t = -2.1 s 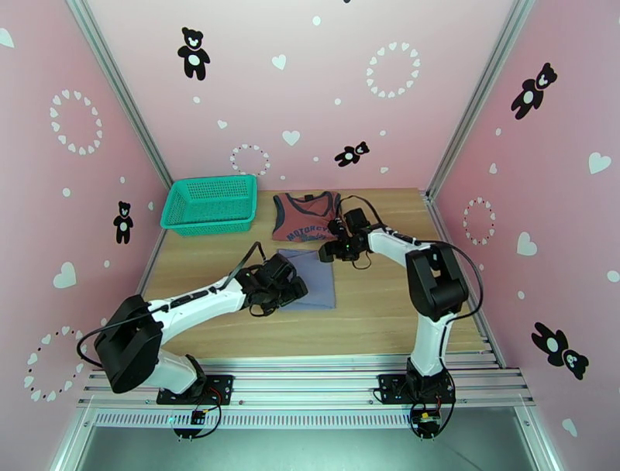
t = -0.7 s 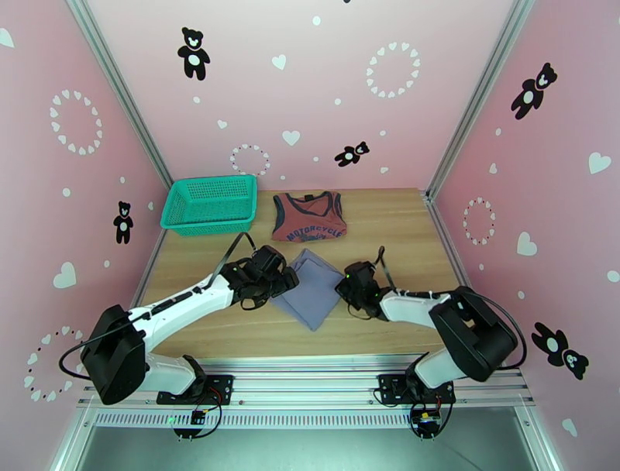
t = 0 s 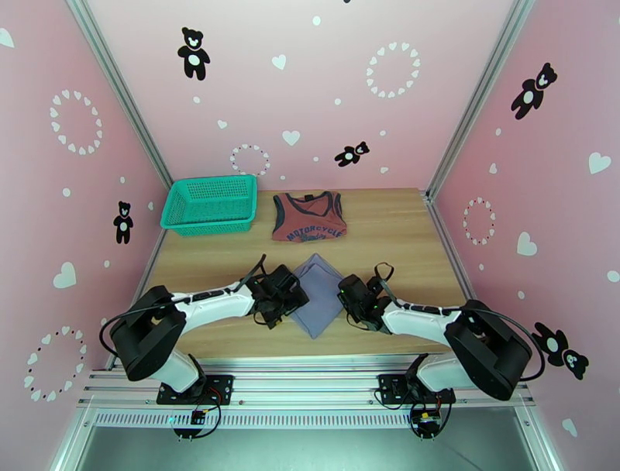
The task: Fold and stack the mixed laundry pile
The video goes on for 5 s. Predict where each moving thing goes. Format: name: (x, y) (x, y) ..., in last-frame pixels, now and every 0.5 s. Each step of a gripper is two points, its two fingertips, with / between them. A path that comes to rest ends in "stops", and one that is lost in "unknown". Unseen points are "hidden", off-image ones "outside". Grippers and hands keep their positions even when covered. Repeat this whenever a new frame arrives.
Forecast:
folded blue garment: (315, 296) (316, 294) (318, 292) (317, 288) (313, 285) (311, 283) (310, 268) (310, 233) (309, 213) stops
left gripper: (290, 286)/(299, 301) (295, 288)/(301, 297) (296, 286)/(301, 291) (292, 278)/(297, 282) (289, 273)/(294, 276) (289, 271)/(294, 273) (289, 256)/(293, 259) (289, 222)/(293, 224) (287, 204)/(291, 206) (279, 200)/(285, 207) (247, 216)/(259, 225)
right gripper: (341, 298)/(344, 294) (340, 298)/(343, 293) (345, 291)/(351, 280) (345, 278)/(352, 259) (333, 275)/(335, 258) (331, 271)/(333, 262) (332, 255)/(334, 251) (333, 222)/(335, 218) (331, 205)/(333, 202) (335, 207)/(339, 198) (356, 226)/(367, 216)

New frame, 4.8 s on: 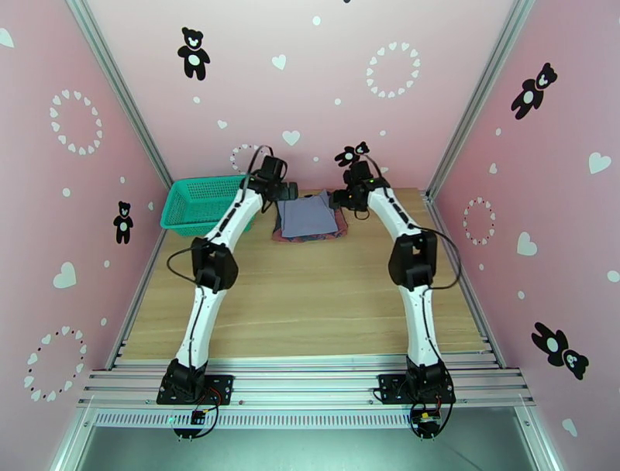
left gripper: (272, 193)/(280, 205) (208, 251)/(227, 256) (184, 267)/(209, 269) (190, 254)/(216, 255) (208, 248)/(226, 255) (232, 247)/(235, 262) (231, 235)/(233, 256) (212, 194)/(216, 220) (136, 175)/(168, 190) (68, 216)/(137, 216) (118, 227)/(170, 226)
right gripper: (341, 205)/(346, 191) (380, 258)/(398, 253) (394, 273)/(419, 271) (384, 261)/(412, 259) (379, 256)/(408, 254) stops

